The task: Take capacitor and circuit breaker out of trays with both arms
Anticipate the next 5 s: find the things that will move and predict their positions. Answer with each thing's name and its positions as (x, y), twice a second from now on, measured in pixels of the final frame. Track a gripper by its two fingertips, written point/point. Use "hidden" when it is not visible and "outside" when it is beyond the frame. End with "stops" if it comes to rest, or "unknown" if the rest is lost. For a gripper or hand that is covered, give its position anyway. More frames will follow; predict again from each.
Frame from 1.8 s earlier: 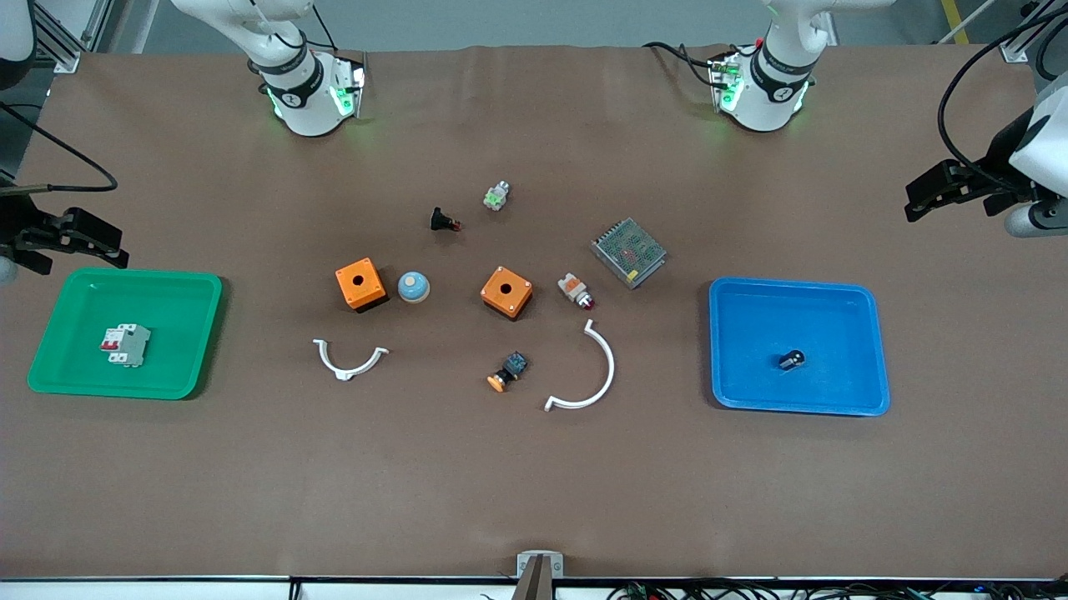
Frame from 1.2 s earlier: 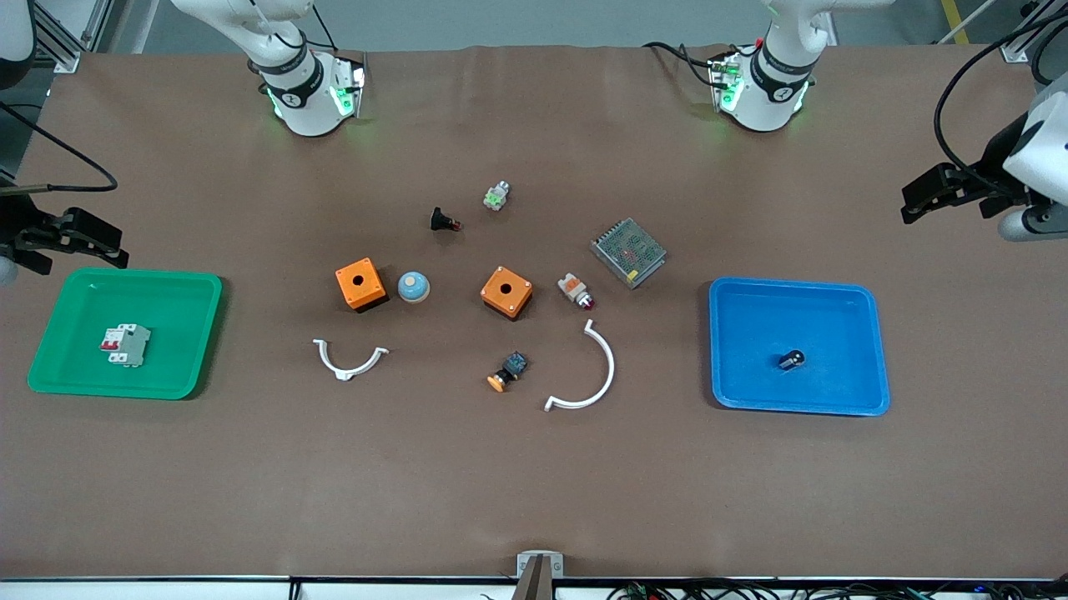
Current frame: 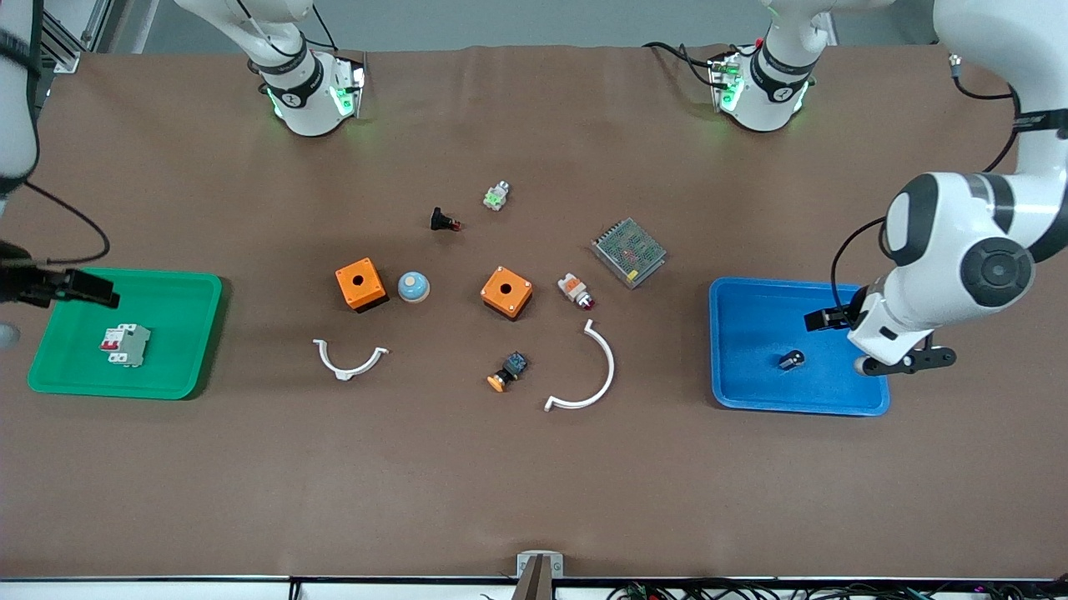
white and red circuit breaker: (125, 345) (125, 345) (125, 345) (125, 345) (125, 345) (125, 345) (123, 345) (120, 345) (143, 337) (206, 315) (269, 293)
small black capacitor: (791, 358) (791, 358) (791, 358) (791, 358) (791, 358) (791, 358) (782, 354) (770, 348) (767, 345) (777, 346) (788, 347)
robot's left gripper: (815, 326)/(866, 318) (799, 338)/(835, 333) (783, 351)/(814, 346) (781, 357)/(809, 352) (786, 358)/(802, 356) (787, 363)/(803, 361) (790, 355)/(807, 353) (758, 351)/(774, 348) (757, 348)/(773, 345) (759, 345)/(775, 341) (779, 351)/(795, 347)
robot's right gripper: (51, 301)/(115, 301) (50, 348)/(103, 347) (45, 360)/(95, 354) (67, 350)/(112, 345) (86, 352)/(127, 347) (97, 349)/(129, 346) (110, 343)/(130, 342) (108, 346)/(126, 344) (102, 337)/(122, 334) (151, 319)/(174, 317) (247, 294)/(270, 294)

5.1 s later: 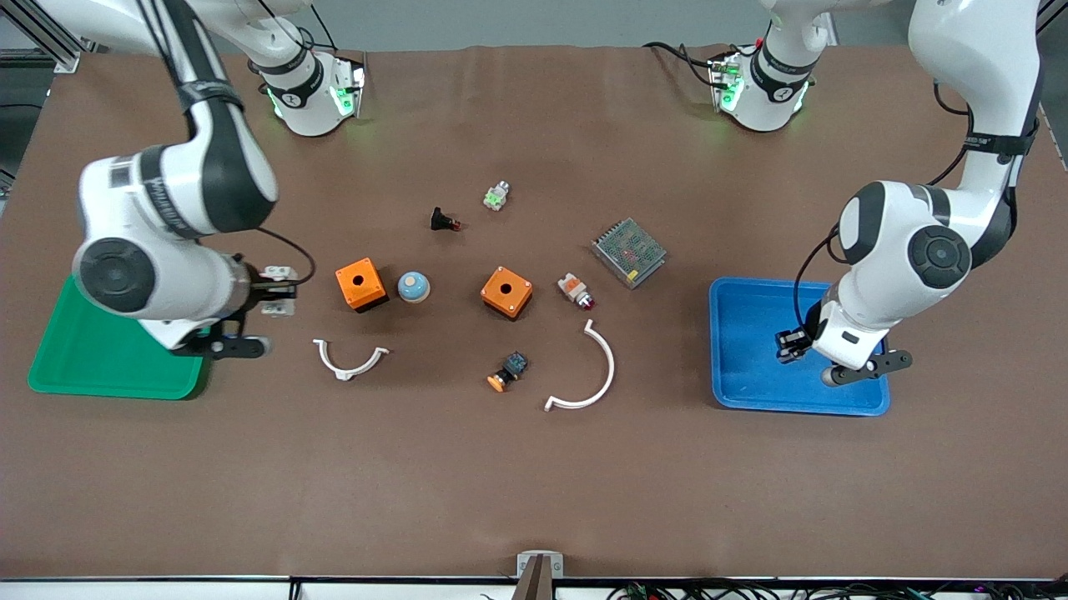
white and red circuit breaker: (279, 290) (340, 287) (393, 286) (411, 292) (429, 298) (441, 302) stops
small black capacitor: (789, 347) (809, 347) (814, 345) (766, 335) (718, 326) (673, 319) (625, 327) (585, 345) (568, 355) (575, 357) (581, 357)
robot's left gripper: (783, 352)/(800, 348) (808, 356)/(824, 351) (821, 351)/(836, 345) (795, 349)/(809, 342) (723, 336)/(738, 328) (675, 322)/(689, 313) (625, 331)/(638, 321) (584, 351)/(596, 340) (572, 359)/(584, 349) (567, 376)/(599, 352) (645, 399)/(691, 376)
robot's right gripper: (262, 290)/(286, 290) (347, 276)/(369, 279) (385, 285)/(405, 288) (420, 294)/(439, 296) (427, 300)/(445, 302) (428, 297)/(450, 300) (389, 256)/(437, 262) (281, 227)/(332, 235) (196, 233)/(250, 236) (158, 245)/(216, 247) (108, 253)/(171, 254)

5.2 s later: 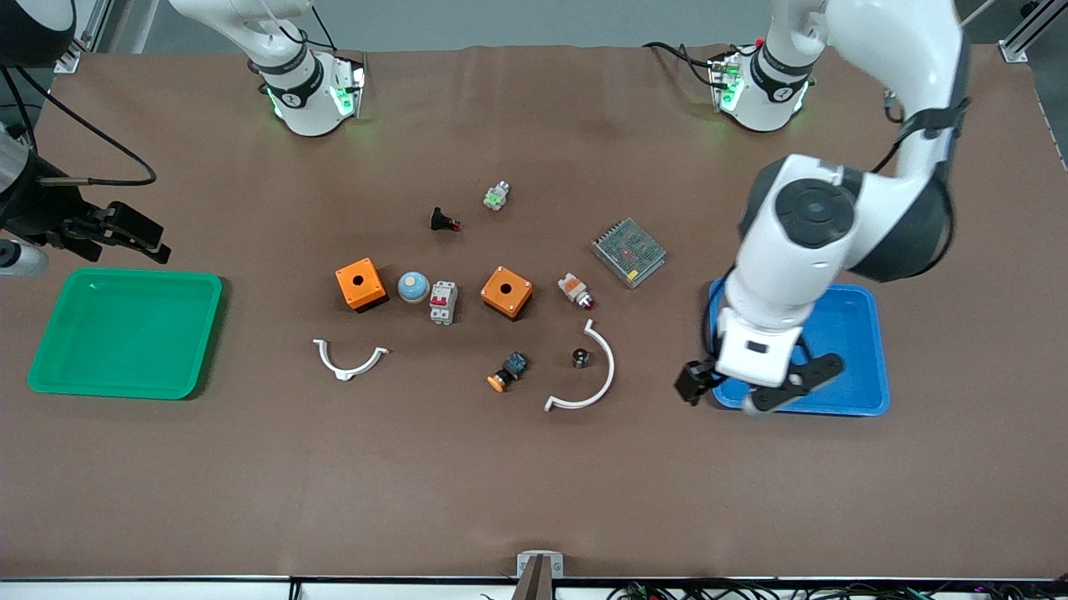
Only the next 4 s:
robot's left gripper: (694, 401)/(744, 376) (824, 383)/(882, 360) (930, 321)/(999, 302) (946, 258)/(1020, 243) (947, 221)/(1019, 210) (935, 216)/(1005, 207) (930, 218)/(1000, 209) (924, 220)/(993, 211) (920, 220)/(992, 211)
robot's right gripper: (101, 255)/(164, 257) (94, 255)/(158, 257) (93, 255)/(157, 258) (78, 255)/(143, 258) (68, 255)/(133, 259) stops

